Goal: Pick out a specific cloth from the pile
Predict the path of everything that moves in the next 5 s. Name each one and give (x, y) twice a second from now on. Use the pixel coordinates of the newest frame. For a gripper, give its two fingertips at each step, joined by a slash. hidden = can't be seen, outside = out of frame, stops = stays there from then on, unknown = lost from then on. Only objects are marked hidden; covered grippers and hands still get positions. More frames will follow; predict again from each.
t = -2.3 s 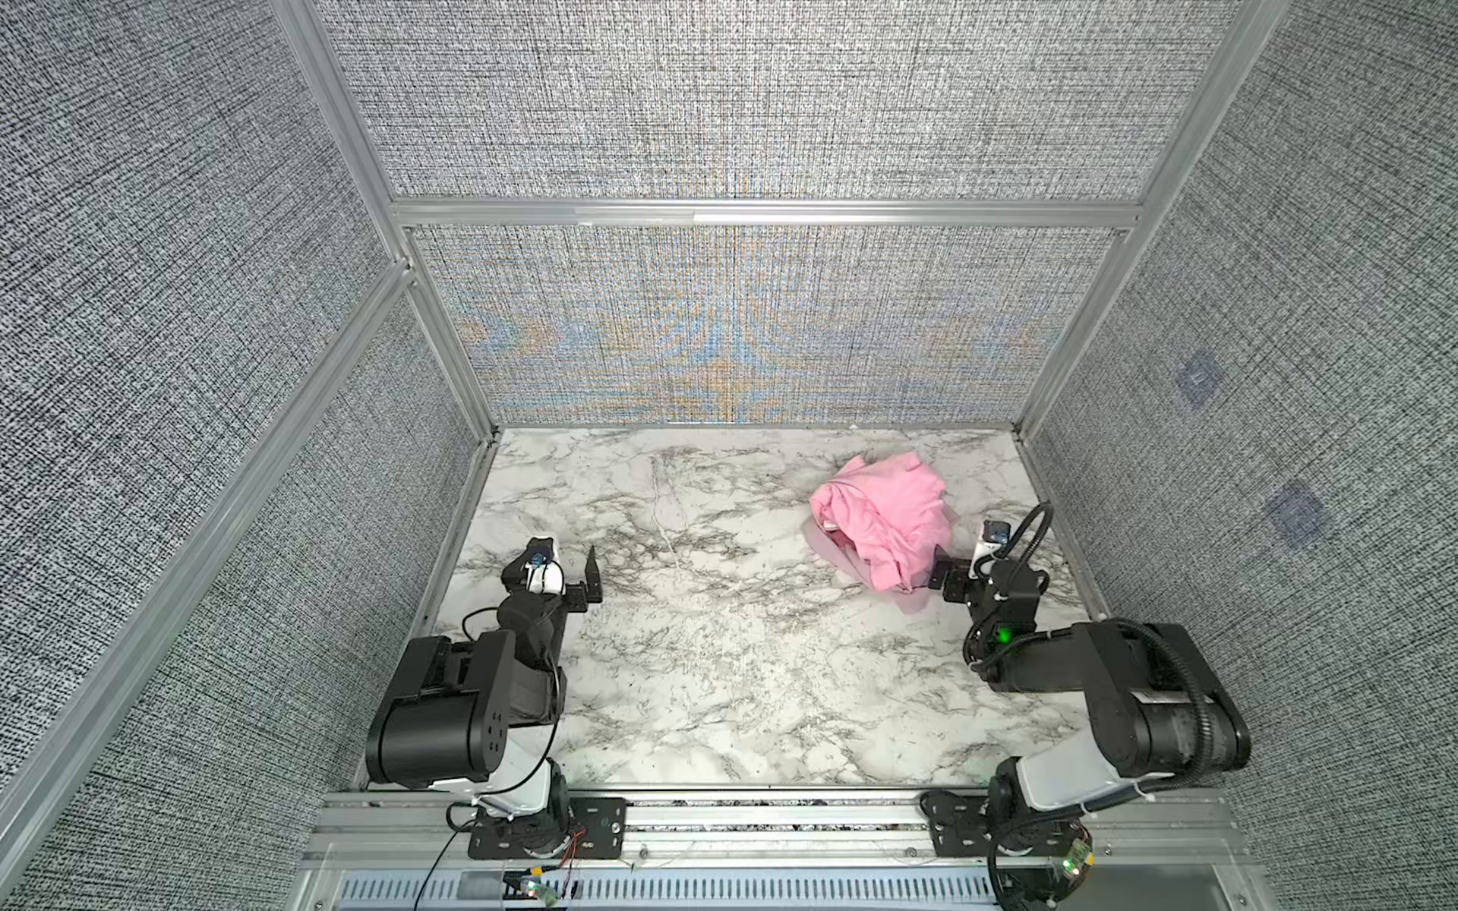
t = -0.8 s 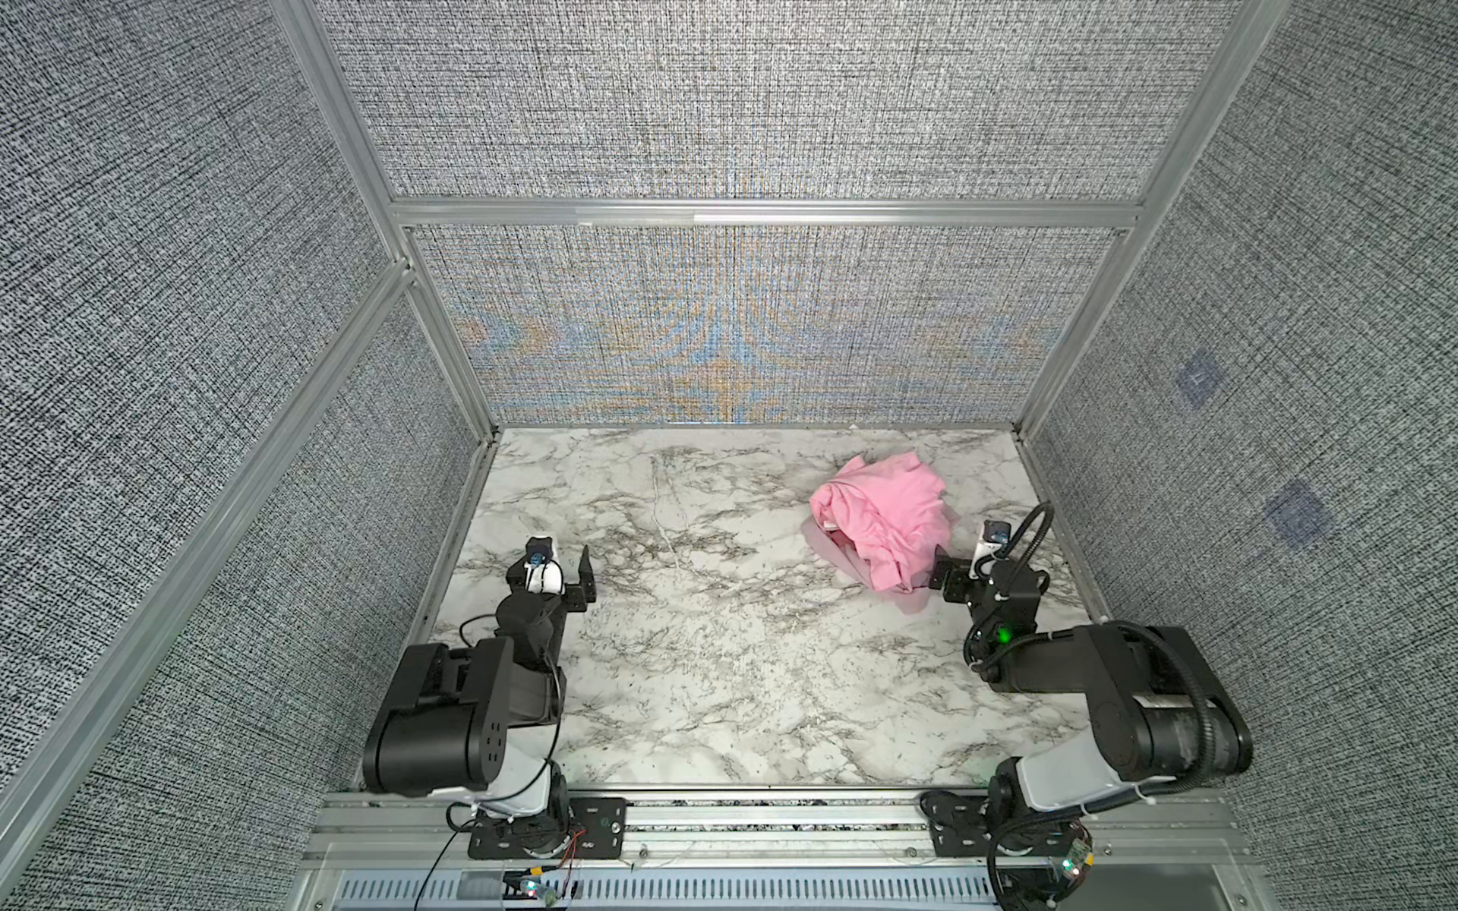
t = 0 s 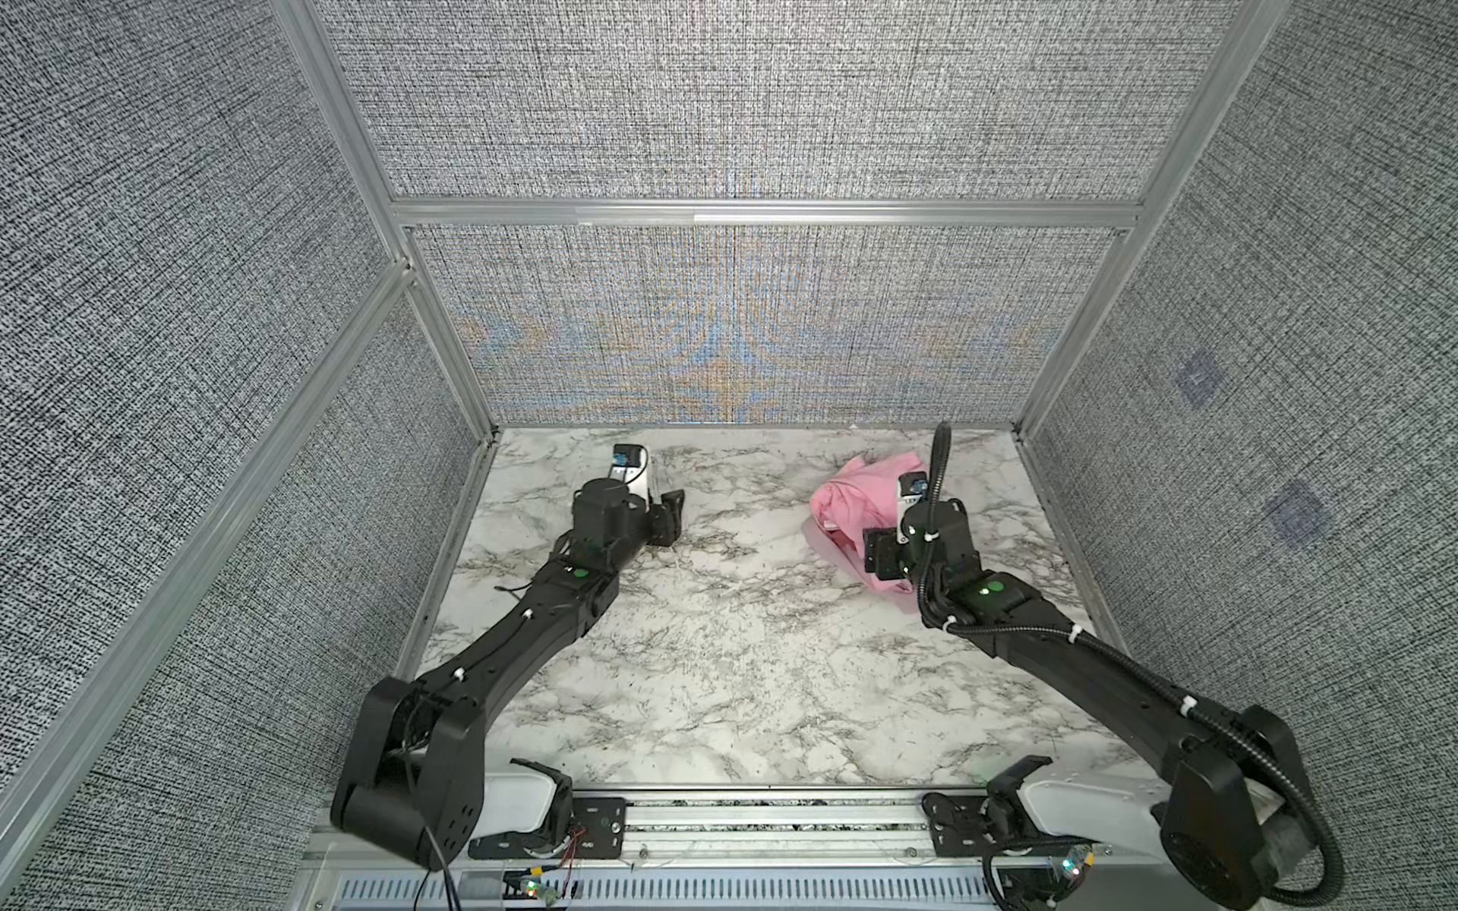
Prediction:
pale mauve cloth: (870, 549) (870, 549) (870, 549) (870, 549) (876, 546) (890, 536) (893, 518) (869, 502) (836, 485) (801, 467) (752, 466)
bright pink cloth: (884, 517) (884, 517) (884, 517) (885, 517) (886, 514) (895, 506) (919, 512) (938, 524) stops
dark red cloth: (875, 531) (875, 531) hidden hidden hidden hidden (925, 533) (930, 535) (925, 535) (915, 535) (905, 535)
robot's left gripper: (651, 492)/(684, 494) (716, 515)/(744, 519) (680, 518)/(711, 520) (653, 524)/(687, 525) (646, 525)/(680, 525) (642, 519)/(676, 519) (648, 503)/(681, 504) (646, 496)/(680, 496) (612, 480)/(649, 477) (589, 478)/(630, 474) (554, 477)/(598, 472)
robot's right gripper: (867, 531)/(913, 527) (849, 554)/(881, 550) (824, 552)/(846, 550) (828, 555)/(846, 553) (842, 545)/(842, 545) (864, 491)/(865, 491) (900, 429)/(901, 429) (898, 392)/(898, 392) (864, 352)/(864, 352) (832, 311)/(832, 311) (754, 320)/(755, 320)

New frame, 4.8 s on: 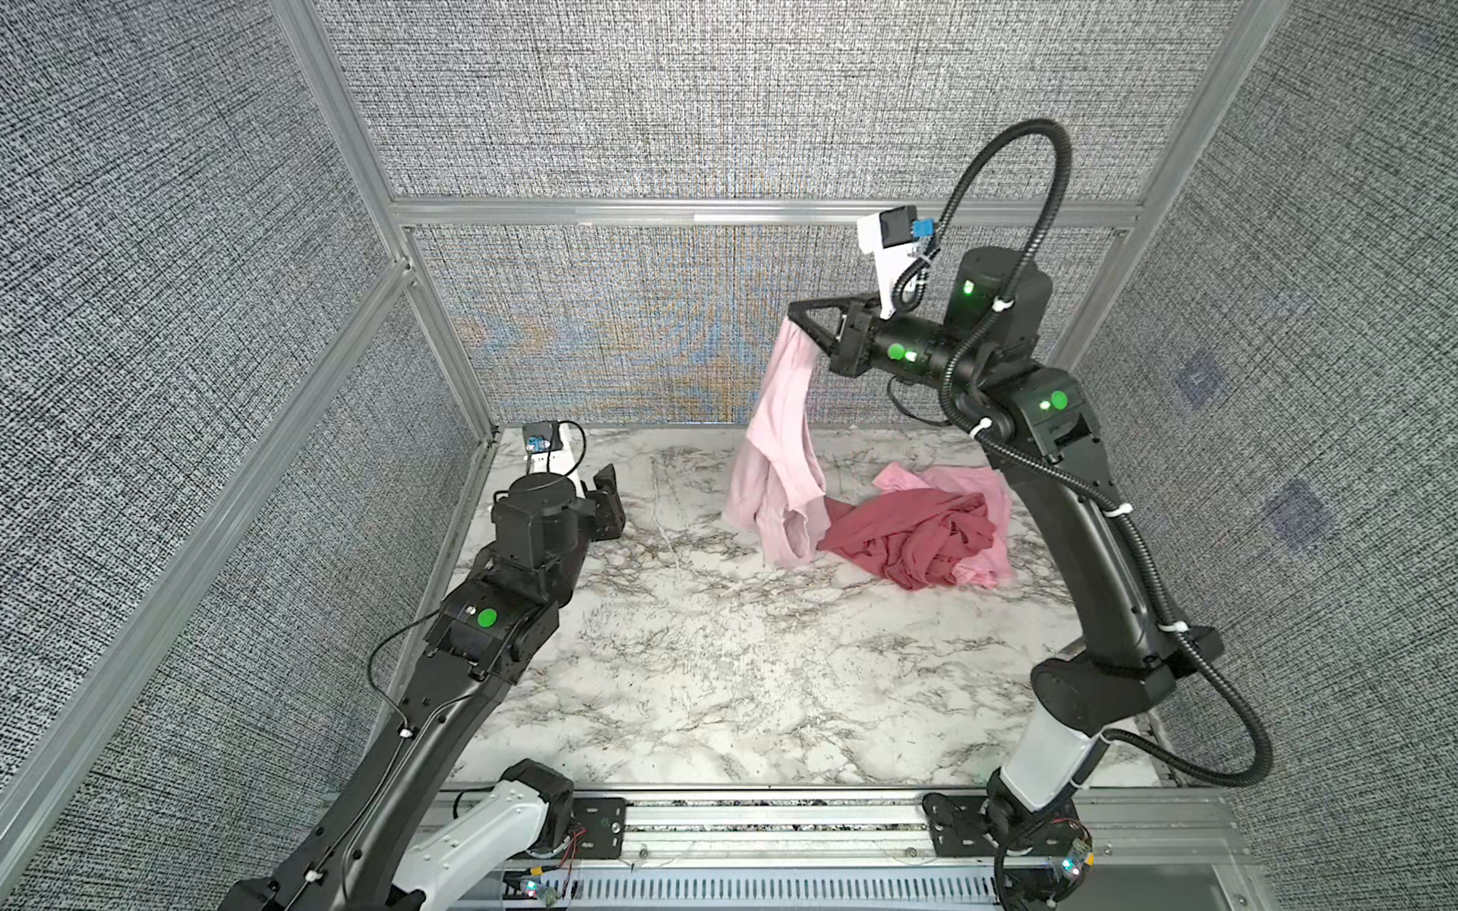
pale mauve cloth: (777, 458) (715, 486) (668, 528) (650, 553) (639, 567) (631, 576) stops
robot's left gripper: (569, 474)/(611, 468) (530, 485)/(577, 479) (497, 508)/(547, 501) (497, 521)/(547, 514) (511, 521)/(559, 515) (579, 504)/(621, 503) (674, 507)/(706, 510) (723, 517)/(747, 519) (733, 538)/(758, 542) (730, 548)/(754, 552) (737, 547)/(740, 547)
robot's right gripper: (792, 308)/(792, 308) (701, 343)/(701, 343) (615, 423)/(615, 423) (541, 522)/(541, 522) (510, 590)/(525, 582) (598, 568)/(620, 555) (767, 541)/(793, 534) (849, 551)/(877, 550) stops

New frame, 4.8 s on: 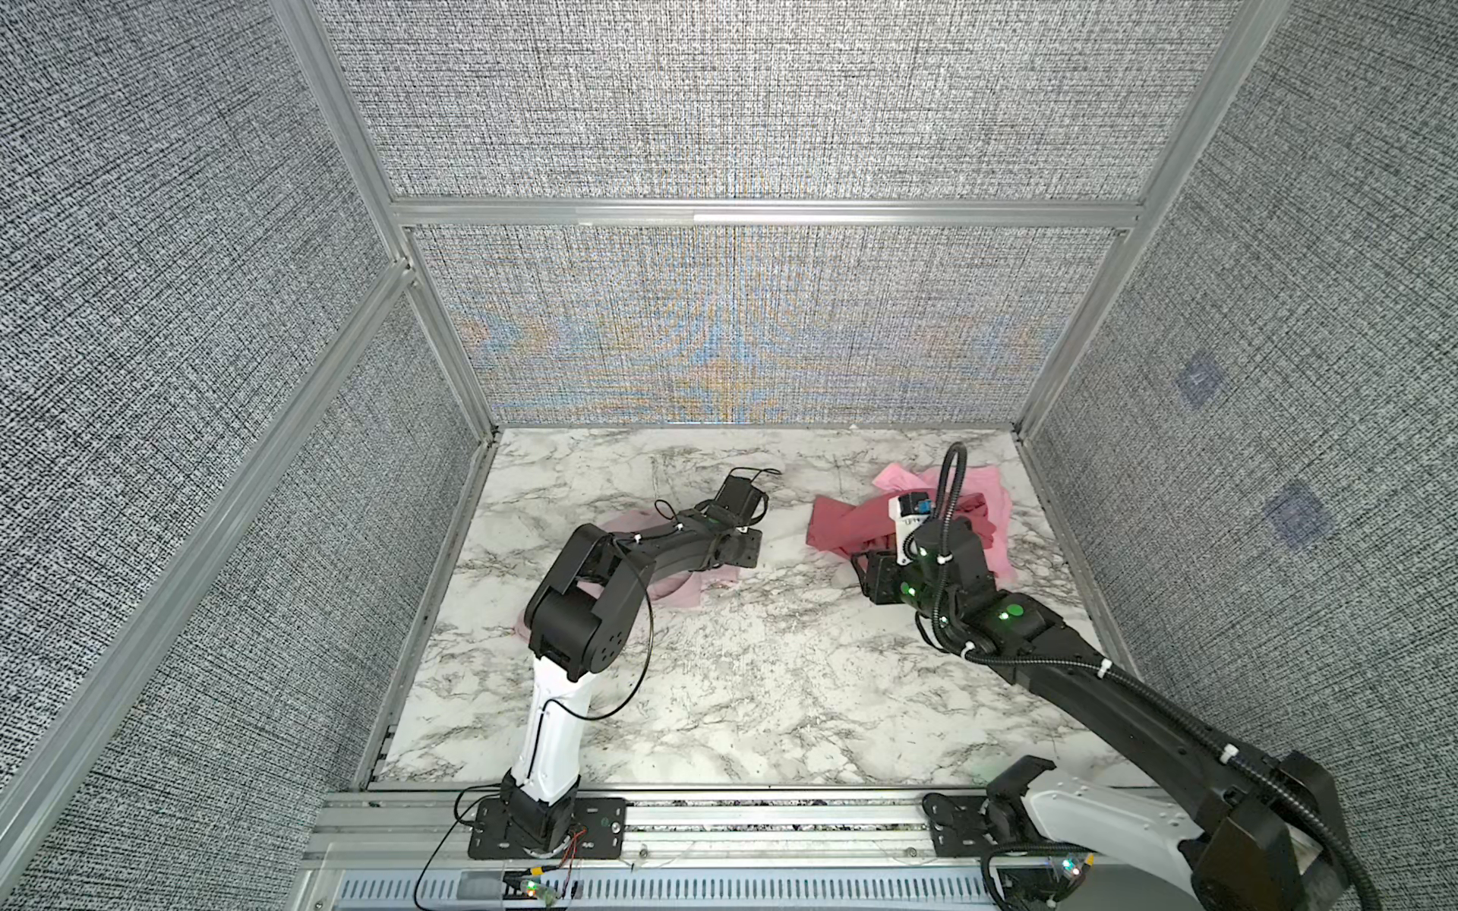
robot's left gripper: (733, 546)/(749, 549) (737, 544)/(739, 544) (717, 465)/(720, 466) (614, 511)/(616, 511) (566, 581)/(568, 580) (576, 555)/(601, 547) (684, 574)/(714, 577) (703, 594)/(730, 596) (723, 590)/(724, 590) (681, 532)/(682, 532) (566, 560)/(568, 560)
robot's right gripper: (854, 556)/(881, 555) (854, 554)/(881, 554) (849, 548)/(876, 547) (837, 541)/(863, 540) (821, 538)/(846, 538) stops

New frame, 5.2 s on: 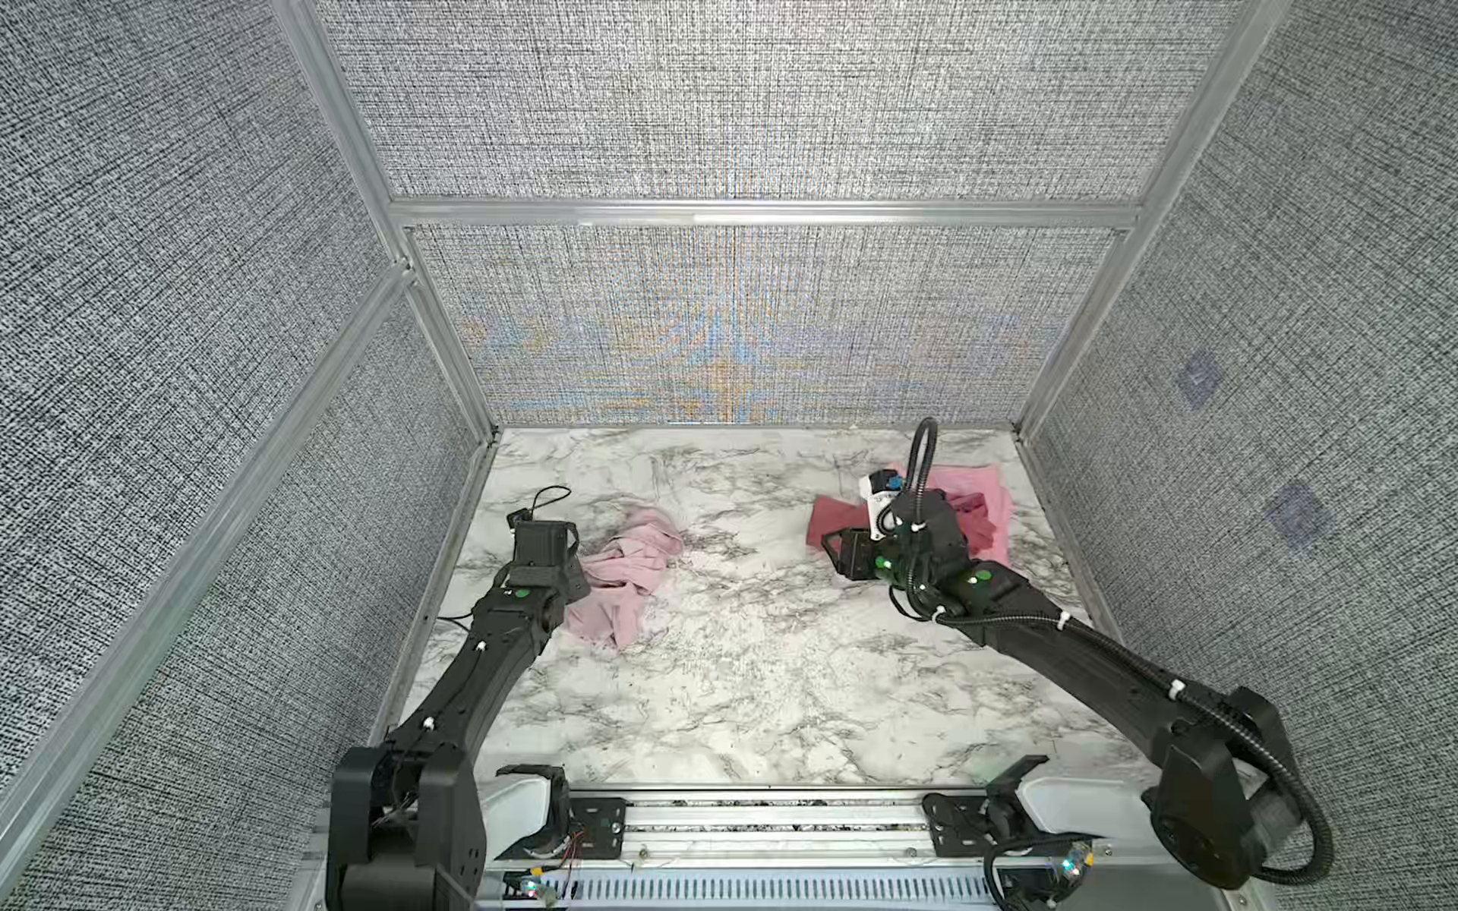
pale mauve cloth: (620, 576) (620, 576) (620, 576) (622, 576) (620, 571) (598, 545) (583, 531) stops
robot's left gripper: (555, 576)/(556, 576) (560, 593)/(561, 592) (554, 577)/(574, 566) (616, 574)/(634, 571) (625, 574)/(642, 569) (585, 534)/(601, 528) (563, 508)/(587, 499) (517, 532)/(576, 516) (500, 552)/(562, 539) (523, 567)/(581, 559) (525, 556)/(585, 549)
robot's right gripper: (822, 539)/(847, 538) (823, 536)/(848, 535) (824, 536)/(848, 535) (820, 539)/(844, 539) (811, 533)/(835, 533) (799, 520)/(823, 520) (814, 501)/(840, 501) (929, 531)/(971, 538) (959, 562)/(1003, 570) (957, 550)/(1002, 557) (944, 547)/(998, 554)

